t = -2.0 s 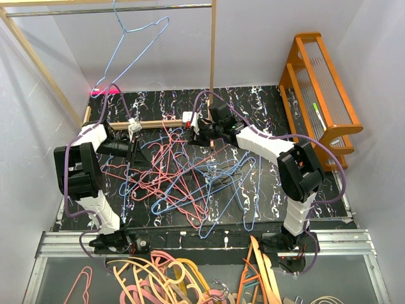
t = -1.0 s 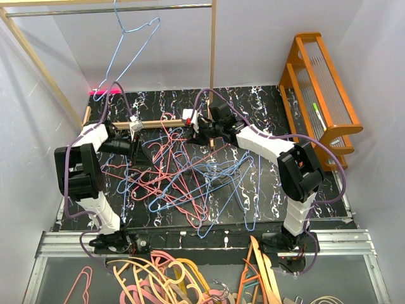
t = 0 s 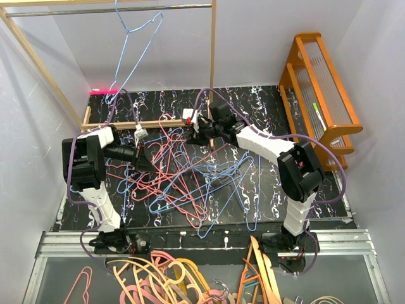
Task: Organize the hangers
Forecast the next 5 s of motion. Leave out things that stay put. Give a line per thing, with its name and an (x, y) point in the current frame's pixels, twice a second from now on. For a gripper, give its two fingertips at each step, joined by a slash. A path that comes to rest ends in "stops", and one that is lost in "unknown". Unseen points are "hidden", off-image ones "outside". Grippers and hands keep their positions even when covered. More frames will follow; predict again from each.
pink wire hanger: (173, 156) (169, 149) (144, 137) (94, 127) (70, 68) (66, 51) (69, 43) (76, 42) (73, 52) (76, 47) (74, 52)
robot's left gripper: (156, 171)/(156, 171) (149, 159)/(150, 159) (125, 167)/(126, 168) (82, 142)/(83, 142) (67, 94)/(68, 94) (60, 70)/(61, 70) (65, 74)/(66, 74) (64, 110)/(93, 111) (108, 157)/(127, 161) (120, 157)/(137, 163) (121, 156)/(139, 162)
robot's right gripper: (186, 142)/(186, 141) (186, 149)/(190, 129) (191, 132)/(197, 110) (192, 129)/(199, 107) (196, 131)/(202, 109) (197, 131)/(203, 109) (197, 131)/(205, 109) (199, 151)/(200, 131) (198, 162)/(196, 149) (218, 158)/(216, 148) (217, 164)/(214, 156)

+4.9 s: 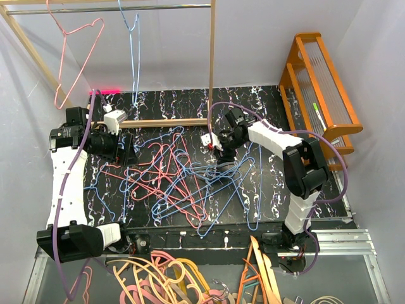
blue wire hanger: (248, 182) (248, 182) (248, 182) (246, 182) (237, 174) (217, 151) (179, 126) (184, 129) (184, 135) (187, 136) (189, 136)
robot's left gripper: (121, 155)/(139, 161) (121, 155)/(139, 161) (120, 157)/(139, 163) (121, 158)/(139, 164) (123, 156)/(141, 161) (144, 152)/(158, 156) (147, 140)/(160, 152) (143, 129)/(154, 150) (142, 124)/(150, 145) (148, 127)/(153, 147) (148, 135)/(150, 147)
robot's right gripper: (217, 164)/(214, 156) (212, 168)/(208, 160) (209, 173)/(206, 166) (208, 173)/(206, 168) (210, 161)/(209, 160) (198, 115)/(198, 114) (185, 104)/(185, 103) (188, 109)/(189, 108) (192, 115)/(192, 114) (193, 115)/(193, 113) (196, 115)/(196, 113)

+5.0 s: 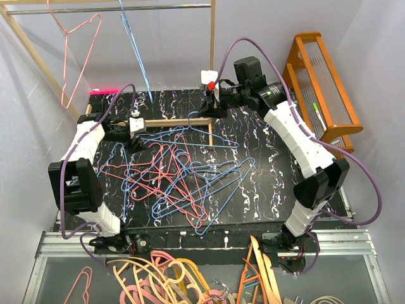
blue wire hanger: (135, 51) (132, 51) (135, 51) (135, 51) (135, 50) (135, 48) (133, 50) (138, 49) (139, 50) (145, 50) (151, 49)
blue wire hanger: (189, 136) (189, 136) (165, 136) (124, 125) (102, 97) (96, 55) (99, 40) (118, 47) (129, 48) (140, 49) (149, 49)
blue wire hanger: (146, 156) (146, 156) (146, 156) (139, 156) stops
robot's left gripper: (148, 136)/(150, 148) (145, 145)/(145, 146) (125, 159)/(125, 160) (105, 164)/(106, 164) (87, 132)/(88, 132) (84, 94)/(85, 94) (86, 82)/(87, 82) (107, 90)/(108, 90) (112, 93)/(137, 100) (103, 148)/(127, 151) (105, 157)/(129, 161)
robot's right gripper: (196, 115)/(196, 113) (197, 116)/(197, 113) (185, 97)/(193, 74) (185, 73)/(199, 53) (189, 76)/(204, 57) (193, 86)/(208, 66) (195, 92)/(209, 72) (195, 92)/(209, 72) (203, 125)/(206, 101) (204, 155)/(199, 141) (195, 161)/(192, 154)

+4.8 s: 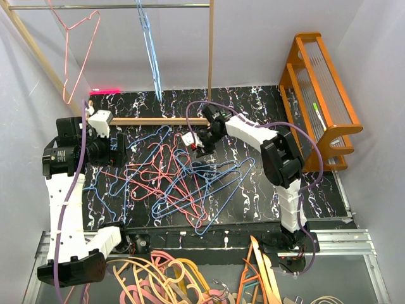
blue wire hanger: (193, 184) (193, 184) (193, 184) (194, 182) (199, 171) (204, 158) (200, 158) (197, 158) (200, 153) (200, 163) (200, 166)
blue wire hanger: (218, 189) (218, 189) (219, 190) (220, 191) (220, 189) (214, 183) (204, 180) (195, 177) (196, 171) (204, 176) (206, 178)
blue wire hanger: (196, 186) (196, 186) (196, 186) (197, 187) (200, 185) (200, 178) (197, 174) (193, 170) (193, 166) (197, 169) (198, 170)
pink wire hanger: (155, 186) (155, 186) (155, 186) (155, 186) (155, 185) (156, 184) (158, 184) (159, 184) (163, 183) stops
pink wire hanger: (180, 181) (180, 181) (180, 181) (180, 181) (180, 180) (180, 178) (178, 174) (176, 171) (175, 161) (178, 161) (180, 162)
robot's left gripper: (104, 155)/(128, 158) (106, 158)/(130, 161) (107, 157)/(131, 161) (108, 157)/(131, 160) (123, 159)/(142, 162) (139, 154)/(152, 158) (141, 153)/(154, 158) (147, 162)/(157, 171) (149, 146)/(160, 156) (152, 149)/(161, 160) (158, 155)/(166, 164)
robot's right gripper: (196, 158)/(193, 151) (195, 163)/(191, 157) (194, 170)/(190, 164) (191, 166)/(190, 165) (198, 161)/(197, 160) (194, 146)/(194, 144) (193, 144)/(193, 143) (195, 131)/(196, 130) (201, 119)/(202, 118) (213, 151)/(213, 149) (213, 162)/(213, 160)

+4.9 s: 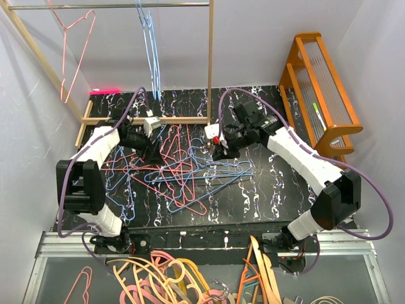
blue wire hanger: (200, 167) (198, 159) (197, 157) (201, 154) (210, 155) (209, 156) (209, 157) (219, 161) (229, 173) (226, 191) (224, 194)
blue wire hanger: (206, 179) (203, 175) (204, 174) (206, 173) (214, 174) (215, 172) (215, 171) (227, 174) (226, 184) (225, 199) (225, 202)
blue wire hanger: (199, 171) (196, 164) (196, 162) (199, 159) (203, 165) (204, 166) (206, 168) (212, 174) (209, 184) (202, 197) (202, 204)
pink wire hanger: (179, 162) (184, 163) (185, 163) (185, 163) (188, 161) (189, 160) (190, 159) (196, 155) (201, 158) stops
robot's left gripper: (157, 153)/(165, 163) (163, 158)/(169, 165) (169, 161)/(172, 166) (167, 164)/(171, 173) (167, 158)/(171, 169) (173, 165)/(173, 166) (172, 171)/(172, 172) (181, 166)/(182, 167) (180, 159)/(180, 159) (177, 136)/(177, 137) (164, 161)/(165, 162)
robot's right gripper: (213, 160)/(212, 159) (218, 170)/(217, 169) (218, 168)/(217, 167) (214, 152)/(214, 151) (216, 141)/(216, 140) (214, 139)/(214, 138) (219, 135)/(220, 133) (230, 133)/(232, 130) (233, 144)/(234, 143) (225, 165)/(227, 145) (222, 157)/(224, 136)

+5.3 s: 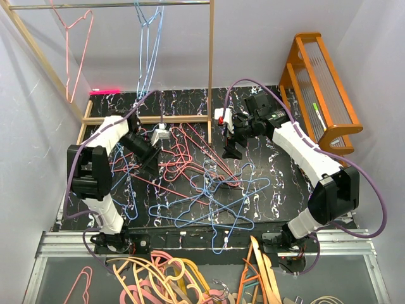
blue wire hanger: (223, 196) (223, 196) (223, 196) (223, 196) (223, 196) (221, 198) (215, 179) (199, 163) (200, 152) (205, 152) (209, 165)
blue wire hanger: (226, 203) (226, 203) (226, 203) (226, 203) (226, 203) (226, 203) (218, 184) (210, 166) (199, 154) (198, 151) (201, 165)
blue wire hanger: (202, 207) (202, 207) (202, 207) (202, 208) (202, 209) (202, 206) (204, 163) (192, 136) (188, 130) (190, 136) (188, 160)
robot's left gripper: (158, 174)/(160, 178) (170, 191)/(170, 199) (177, 197)/(178, 204) (177, 202)/(178, 208) (175, 209)/(175, 213) (175, 203)/(176, 203) (168, 165)/(169, 166) (165, 135)/(166, 136) (163, 130)/(163, 131) (153, 160)/(153, 161) (148, 175)/(148, 176)
robot's right gripper: (222, 157)/(223, 136) (221, 154)/(223, 133) (221, 153)/(225, 133) (223, 156)/(227, 135) (222, 158)/(227, 137) (223, 157)/(227, 136) (222, 156)/(226, 135) (216, 161)/(215, 138) (220, 167)/(218, 143) (222, 159)/(223, 137) (224, 157)/(226, 135)

